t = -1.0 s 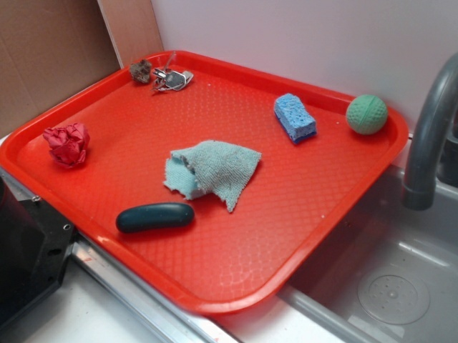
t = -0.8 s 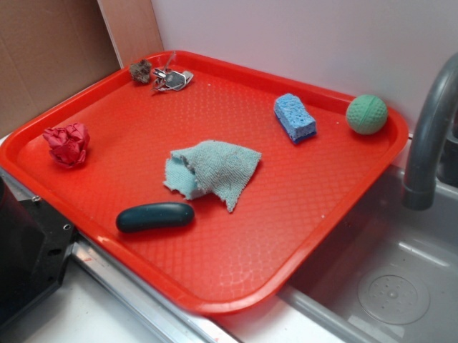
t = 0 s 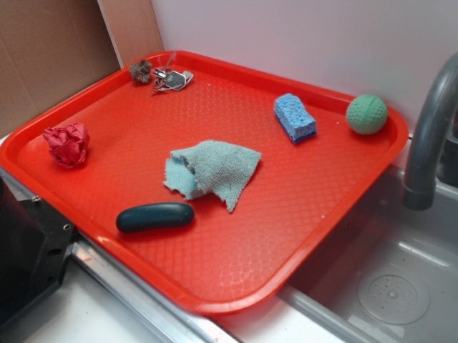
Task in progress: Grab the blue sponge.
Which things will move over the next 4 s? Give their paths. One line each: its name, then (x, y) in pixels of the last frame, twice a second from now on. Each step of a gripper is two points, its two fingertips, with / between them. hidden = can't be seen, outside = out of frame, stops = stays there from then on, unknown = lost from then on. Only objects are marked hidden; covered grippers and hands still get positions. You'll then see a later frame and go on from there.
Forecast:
blue sponge: (295, 118) (295, 118) (295, 118) (295, 118) (295, 118) (294, 118) (289, 120) (279, 120) (221, 69)
robot's right gripper: outside (70, 17)/(122, 20) (131, 49)/(192, 39) (166, 83)/(222, 78) (228, 90)/(281, 85) (261, 95)/(313, 93) (252, 119)/(305, 117) (264, 126)/(303, 124) (231, 77)/(264, 77)

